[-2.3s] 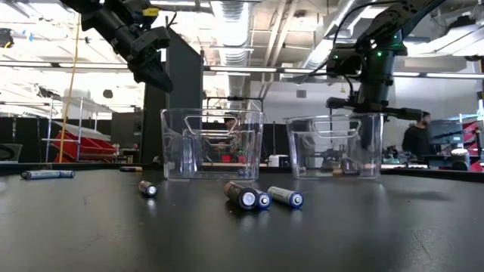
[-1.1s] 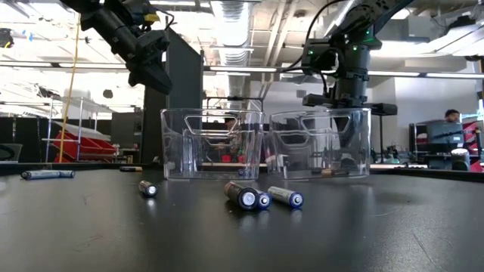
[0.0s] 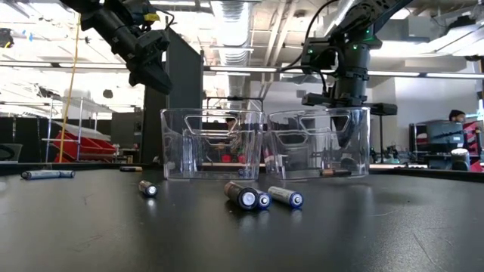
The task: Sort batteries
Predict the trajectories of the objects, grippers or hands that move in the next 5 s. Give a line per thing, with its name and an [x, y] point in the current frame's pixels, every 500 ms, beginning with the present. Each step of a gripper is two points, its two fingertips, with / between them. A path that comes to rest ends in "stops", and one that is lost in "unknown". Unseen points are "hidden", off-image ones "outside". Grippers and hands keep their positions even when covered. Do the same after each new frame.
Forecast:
left gripper: [167, 94]/[172, 90] [167, 94]/[172, 90] [167, 94]/[172, 90] [167, 95]/[172, 90] [167, 95]/[172, 90] [167, 95]/[172, 90] [166, 96]/[172, 90] [166, 97]/[172, 88] [161, 108]/[170, 99] [154, 129]/[164, 122] [148, 150]/[158, 145]
right gripper: [341, 147]/[345, 147] [341, 147]/[345, 147] [336, 144]/[344, 143] [337, 136]/[354, 136] [352, 106]/[367, 111] [387, 100]/[403, 103] [409, 99]/[420, 103] [424, 107]/[438, 113] [401, 110]/[414, 117] [398, 110]/[412, 117] [396, 110]/[410, 118]

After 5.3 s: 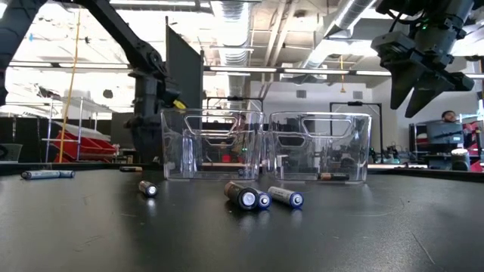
left gripper: [144, 163]/[154, 159] [139, 164]/[151, 161] [136, 163]/[149, 161] [136, 164]/[148, 162] [133, 167]/[144, 165] [126, 169]/[136, 167] [125, 169]/[134, 168] [125, 169]/[134, 167] [127, 165]/[136, 165] [126, 167]/[136, 166] [125, 169]/[135, 168]

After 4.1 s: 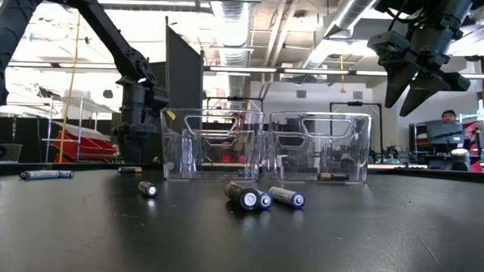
small dark battery: hidden hidden hidden [129, 168] [129, 167] [138, 143] [154, 105] [219, 90] [283, 103] [312, 124] [319, 146]
white and blue battery: hidden hidden [136, 169] [140, 170] [143, 170] stops
left gripper: [127, 165]/[137, 164] [126, 167]/[136, 166] [124, 170]/[135, 168] [125, 170]/[132, 168] [124, 170]/[129, 168] [133, 146]/[138, 145] [149, 108]/[154, 106] [216, 92]/[220, 90] [282, 105]/[286, 102] [309, 127]/[314, 124] [310, 133]/[317, 129]

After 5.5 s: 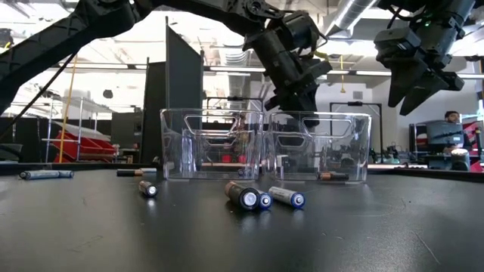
white and blue battery: [146, 170] [146, 170] [146, 170] [146, 170] [146, 170] [146, 170] [147, 170] [147, 170] [147, 170] [144, 170] [144, 134]
left gripper: [309, 134]/[318, 128] [281, 101]/[289, 96] [231, 90]/[237, 85] [177, 94]/[182, 90] [154, 128]/[160, 123] [149, 154]/[156, 150] [147, 174]/[150, 170] [146, 174]/[149, 171] [144, 173]/[147, 171] [141, 172]/[144, 170] [140, 138]/[143, 135]
right gripper: [391, 107]/[402, 116] [390, 107]/[402, 116] [390, 107]/[402, 116] [389, 107]/[403, 116] [389, 107]/[404, 116] [389, 117]/[405, 125] [389, 125]/[406, 131] [389, 125]/[406, 131] [388, 124]/[404, 130] [386, 121]/[400, 128] [391, 113]/[398, 123]

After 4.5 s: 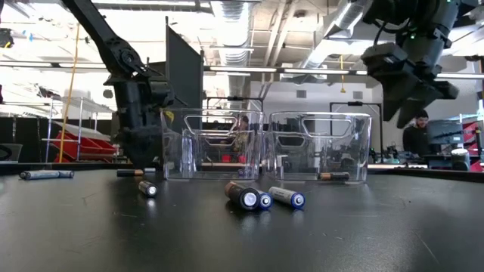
white and blue battery: [144, 170] [144, 134] [175, 99] [205, 104] [213, 127] [216, 152] [221, 163] [224, 173] stops
left gripper: [141, 172]/[144, 170] [140, 138]/[143, 135] [170, 104]/[173, 100] [204, 107]/[207, 104] [212, 129]/[216, 126] [215, 154]/[218, 151] [219, 166]/[222, 163] [219, 176]/[222, 173] [221, 167]/[224, 162] [229, 117]/[234, 113] [214, 80]/[220, 75]
right gripper: [386, 121]/[400, 128] [391, 113]/[398, 123] [397, 94]/[401, 107] [399, 91]/[402, 105] stops

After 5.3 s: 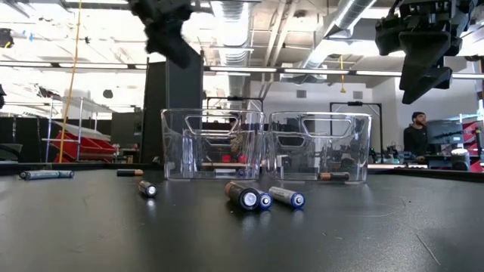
white and blue battery: hidden hidden hidden hidden hidden hidden hidden hidden [130, 158] [160, 161] [191, 165]
left gripper: [184, 69]/[190, 63] [153, 109]/[159, 104] [127, 146]/[133, 141] [124, 165]/[128, 161] [131, 169]/[135, 165] [124, 174]/[127, 170] [123, 174]/[126, 171] [123, 171]/[125, 168] [126, 162]/[128, 159] [157, 165]/[159, 162] [188, 168]/[191, 165]

